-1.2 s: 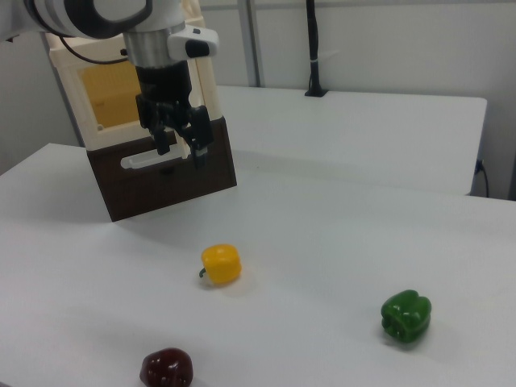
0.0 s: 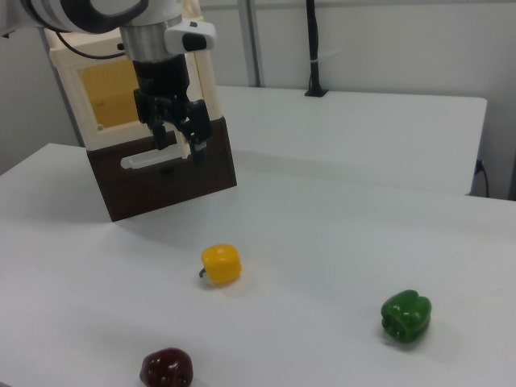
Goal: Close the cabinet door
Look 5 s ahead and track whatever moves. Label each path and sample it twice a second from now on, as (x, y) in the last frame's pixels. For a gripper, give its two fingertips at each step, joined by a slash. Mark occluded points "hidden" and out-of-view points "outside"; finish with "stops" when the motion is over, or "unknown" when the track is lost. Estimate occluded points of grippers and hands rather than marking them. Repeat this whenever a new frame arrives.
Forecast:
cream cabinet door with orange handle: (187, 98) (187, 98) (187, 98) (187, 98) (187, 98) (187, 98) (187, 98) (187, 98) (187, 98) (184, 97) (175, 97)
gripper: (199, 161)/(166, 149) (199, 161)/(166, 149) (199, 162)/(166, 149) (201, 162)/(167, 150) (203, 162)/(169, 149) (191, 171)/(155, 158) (173, 170)/(170, 169) (167, 168)/(167, 168) (190, 162)/(190, 162) (198, 134)/(197, 135) (207, 116)/(207, 116)

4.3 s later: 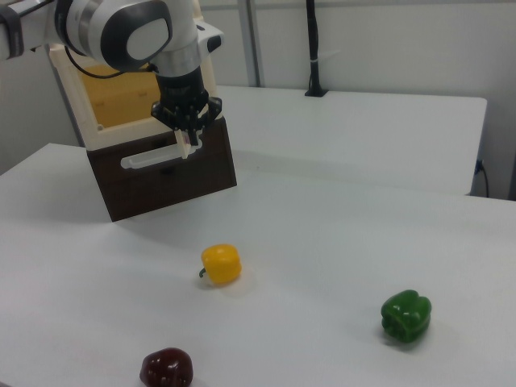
cream cabinet door with orange handle: (187, 98) (178, 97) (168, 96) (160, 94) (151, 92) (145, 90) stops
gripper: (196, 144)/(195, 144) (201, 120)/(201, 120) (200, 116)/(200, 117) (161, 113)/(161, 114) (135, 112)/(135, 112) (120, 107)/(119, 107) (115, 108)/(115, 108) (123, 110)/(123, 110) (121, 120)/(121, 120) (150, 147)/(150, 147) (183, 156)/(180, 155)

